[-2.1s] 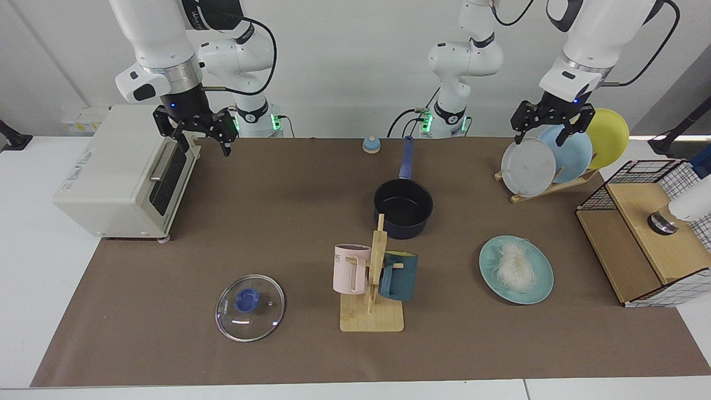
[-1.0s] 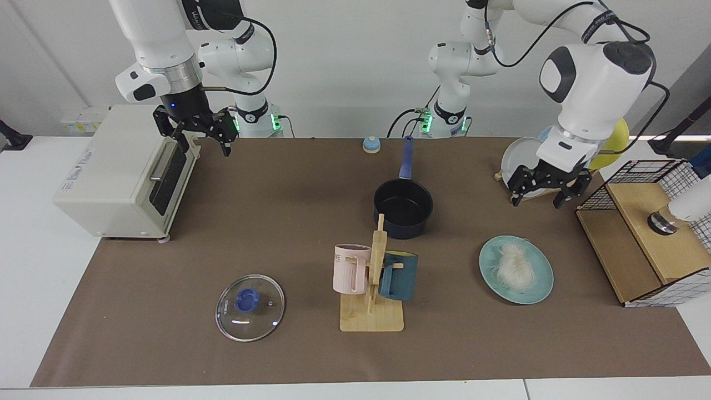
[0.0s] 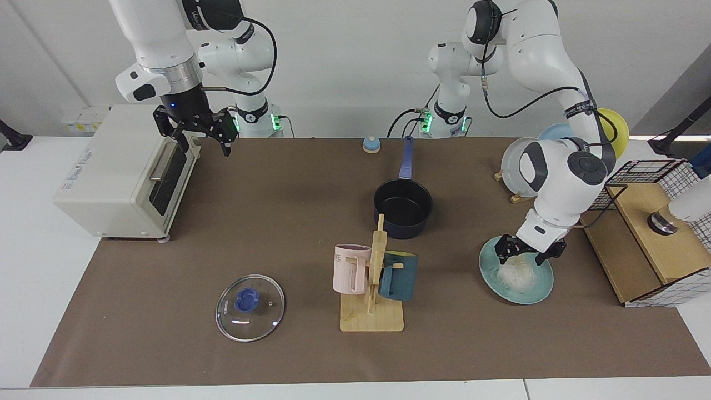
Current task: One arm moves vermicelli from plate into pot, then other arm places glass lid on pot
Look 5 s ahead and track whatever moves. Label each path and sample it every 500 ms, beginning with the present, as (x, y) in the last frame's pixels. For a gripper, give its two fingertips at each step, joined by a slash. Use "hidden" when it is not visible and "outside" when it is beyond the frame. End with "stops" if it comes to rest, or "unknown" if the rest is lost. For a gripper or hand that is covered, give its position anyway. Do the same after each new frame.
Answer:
white vermicelli bundle: (515, 270) (515, 271) (517, 274) (521, 276) (527, 264) (523, 221) (502, 198) (466, 188) (421, 191) (412, 206) (406, 210)
robot's left gripper: (503, 261)/(536, 262) (496, 263)/(527, 264) (495, 274)/(525, 275) (504, 276)/(521, 277) (509, 267)/(525, 268) (507, 218)/(524, 219) (481, 194)/(496, 195) (451, 188)/(466, 188) (408, 190)/(422, 189) (398, 211)/(411, 210) (391, 210)/(404, 209)

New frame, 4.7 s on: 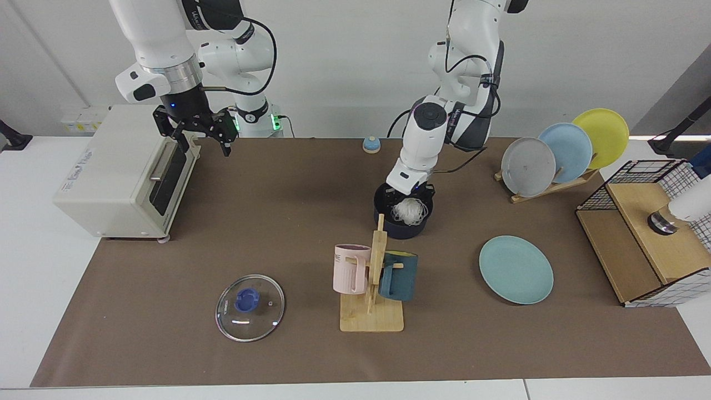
glass lid with blue knob: (250, 308) (250, 308) (250, 308) (250, 308) (250, 308) (250, 308) (250, 308) (250, 308) (250, 308) (249, 298) (277, 244)
robot's left gripper: (398, 211)/(411, 210) (392, 213)/(404, 212) (390, 214)/(410, 212) (390, 205)/(420, 202) (456, 190)/(490, 188) (524, 170)/(561, 171) (518, 160)/(555, 161) (509, 160)/(546, 161) (514, 160)/(551, 161) (520, 160)/(557, 160) (513, 160)/(549, 159)
robot's right gripper: (189, 151)/(228, 154) (189, 151)/(228, 154) (184, 151)/(222, 155) (180, 151)/(218, 156) (194, 252)/(232, 258) (220, 299)/(255, 302) (226, 301)/(262, 302) (233, 305)/(263, 304) (238, 306)/(261, 305) (236, 302)/(259, 301) (259, 235)/(283, 235)

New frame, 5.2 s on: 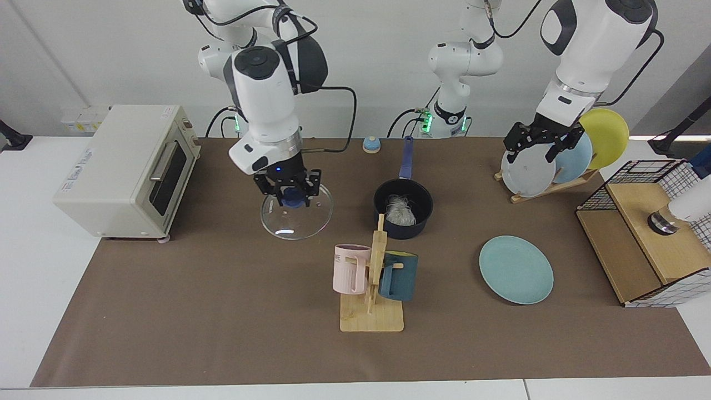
glass lid with blue knob: (297, 210) (364, 185) (397, 201) (408, 204) stops
robot's right gripper: (282, 206)/(305, 206) (354, 177)/(376, 178) (389, 194)/(409, 196) (399, 199)/(419, 201) (398, 202)/(418, 204) (398, 203)/(418, 204) (398, 201)/(418, 203) stops

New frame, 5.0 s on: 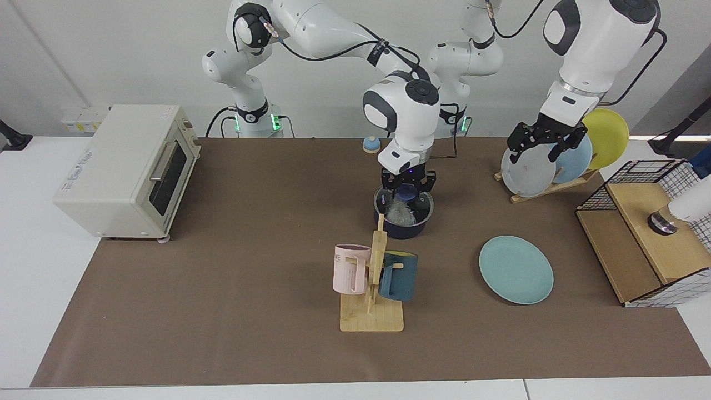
robot's right gripper: (394, 197)/(415, 199) (382, 195)/(414, 198) (364, 198)/(398, 202) (388, 217)/(402, 218) (405, 217)/(405, 217) (409, 217)/(409, 217) (403, 209)/(403, 209) (337, 157)/(362, 161) (267, 149)/(305, 157) (226, 151)/(264, 159) (220, 151)/(259, 155)

